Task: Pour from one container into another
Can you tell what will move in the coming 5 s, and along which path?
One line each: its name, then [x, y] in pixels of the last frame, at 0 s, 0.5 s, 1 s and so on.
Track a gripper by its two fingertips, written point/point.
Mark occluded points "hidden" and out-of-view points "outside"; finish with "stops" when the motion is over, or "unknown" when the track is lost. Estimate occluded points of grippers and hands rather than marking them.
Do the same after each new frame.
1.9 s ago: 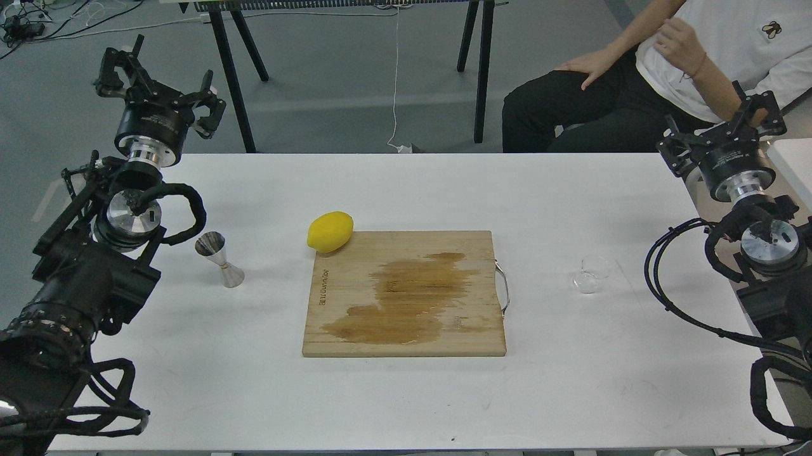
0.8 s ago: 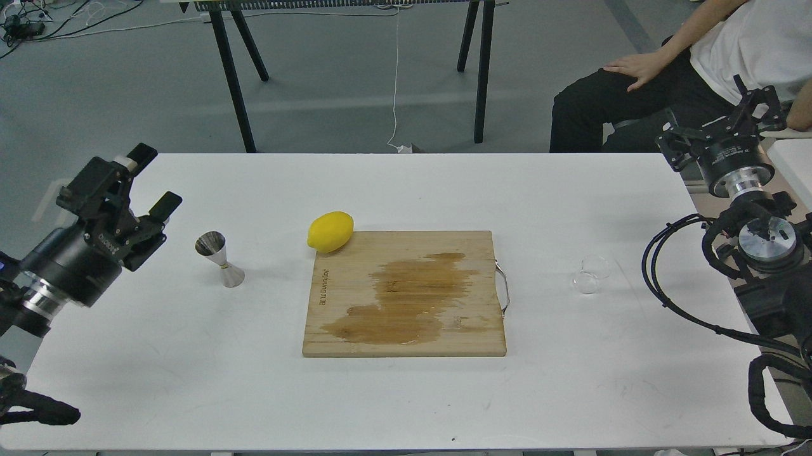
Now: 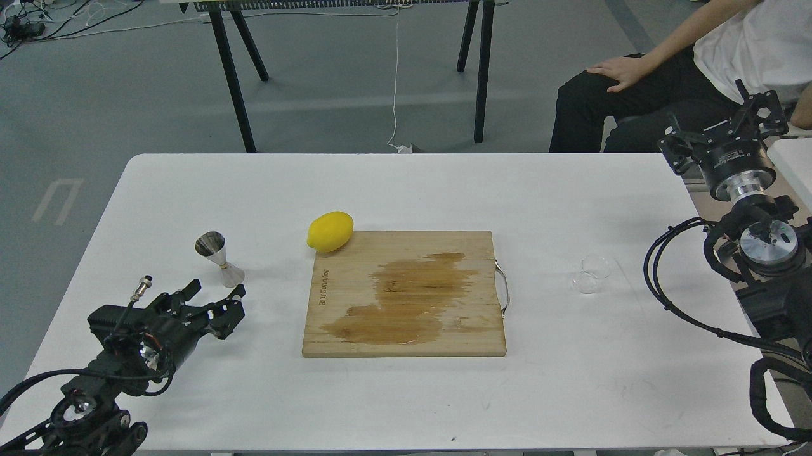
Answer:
steel jigger: [219, 260] [219, 260] [226, 252] [294, 188] [425, 232] [411, 255] [405, 266] stops
robot's left gripper: [237, 289]/[195, 284] [237, 261]/[209, 258] [229, 258]/[227, 258] [290, 172]/[289, 171] [427, 238]/[425, 236] [410, 263]/[400, 255] [427, 267]/[399, 247] [439, 255]/[403, 228] [436, 176]/[390, 151] [296, 28]/[294, 68] [140, 75]/[199, 110]
robot's right gripper: [733, 89]/[671, 118] [741, 88]/[677, 115] [743, 88]/[679, 114] [760, 85]/[694, 113] [778, 92]/[710, 119] [780, 91]/[712, 118] [779, 92]/[712, 119] [779, 95]/[711, 121] [788, 93]/[720, 120] [797, 148]/[730, 171] [717, 241]/[659, 262]

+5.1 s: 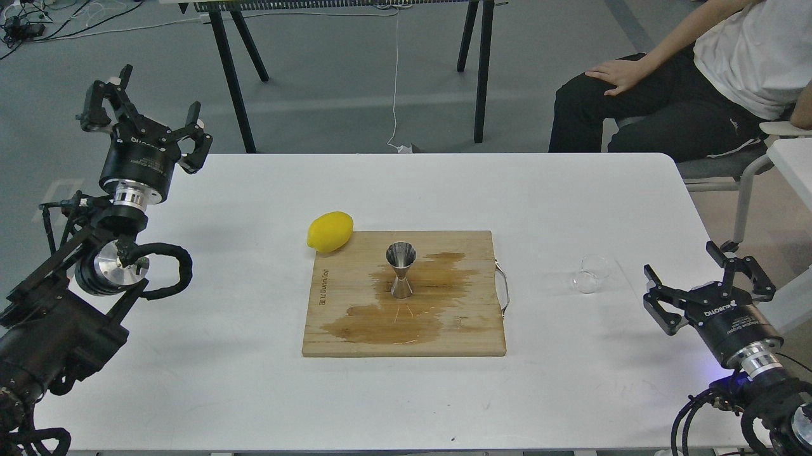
small clear glass cup: [589, 275] [589, 275] [589, 275] [591, 274] [579, 266] [539, 222] [449, 209] [414, 213] [405, 220] stops
robot's left gripper: [139, 83]/[198, 117] [123, 101]/[182, 133] [102, 97]/[162, 129] [93, 94]/[155, 126] [90, 89]/[152, 122] [62, 84]/[128, 118] [49, 82]/[117, 116] [48, 83]/[115, 116] [40, 82]/[108, 116] stops
robot's right gripper: [707, 249]/[649, 269] [646, 271]/[597, 283] [611, 279]/[567, 291] [598, 276]/[572, 282] [583, 270]/[566, 274] [536, 208]/[520, 219] [438, 197]/[427, 214] [410, 200]/[406, 218] [403, 205]/[403, 222] [396, 210]/[400, 224] [395, 211]/[402, 223]

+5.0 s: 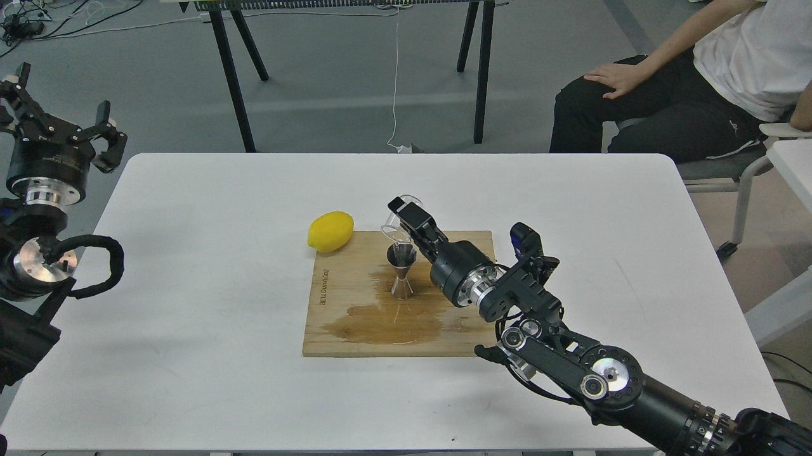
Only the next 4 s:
small clear glass cup: [401, 219] [398, 217] [479, 210] [584, 198] [588, 255] [591, 267] stops
robot's right gripper: [395, 211]/[402, 223] [387, 213]/[396, 220] [456, 169]/[457, 184] [595, 193]/[578, 207] [599, 254]/[579, 262] [598, 264]/[563, 274] [594, 260]/[567, 268] [606, 256]/[562, 269] [634, 158]/[583, 181]

